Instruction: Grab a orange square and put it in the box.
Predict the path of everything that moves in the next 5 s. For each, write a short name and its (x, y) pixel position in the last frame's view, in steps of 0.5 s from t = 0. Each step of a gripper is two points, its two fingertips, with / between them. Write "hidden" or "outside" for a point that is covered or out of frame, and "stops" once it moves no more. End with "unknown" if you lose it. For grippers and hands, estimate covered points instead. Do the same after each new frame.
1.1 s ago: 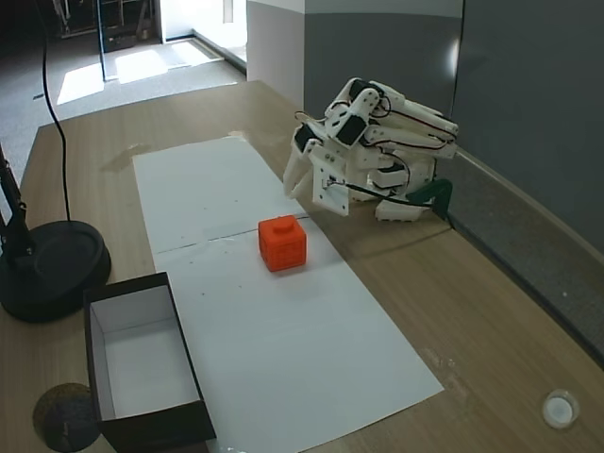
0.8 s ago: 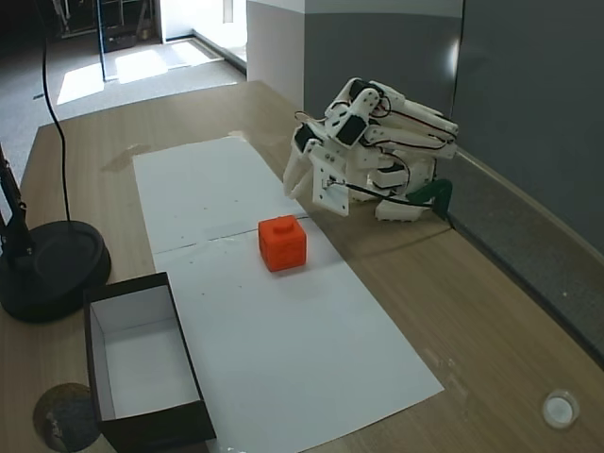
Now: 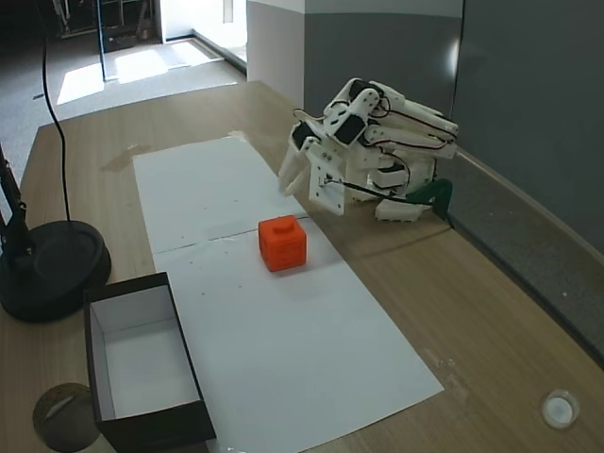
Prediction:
orange cube: (282, 243) (282, 243) (282, 243) (282, 243) (282, 243) (278, 242) (276, 239) (239, 234) (158, 228) (126, 246) (151, 293)
white robot gripper: (280, 192)/(285, 195) (236, 121)/(255, 154) (250, 157)/(282, 171) (259, 214)/(298, 197) (269, 240)/(306, 222) (255, 242)/(300, 224) (250, 237)/(291, 222) (223, 229)/(254, 220) (143, 213)/(181, 214) (111, 230)/(150, 231) (134, 283)/(169, 274)

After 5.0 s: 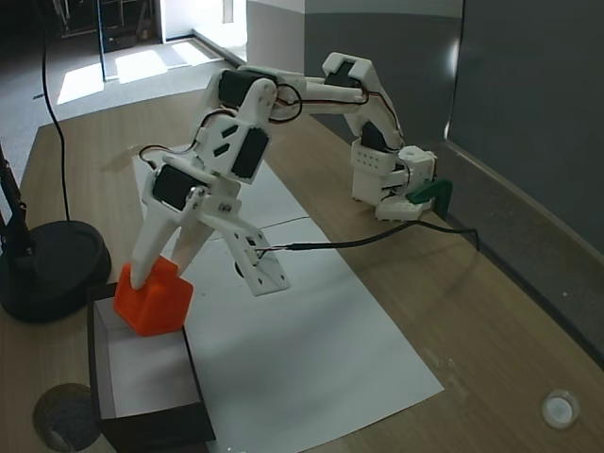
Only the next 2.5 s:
orange cube: (153, 296) (149, 326) stops
white robot gripper: (136, 287)/(170, 277) (124, 250)/(165, 251) (160, 92)/(164, 96) outside outside (263, 114)/(265, 120)

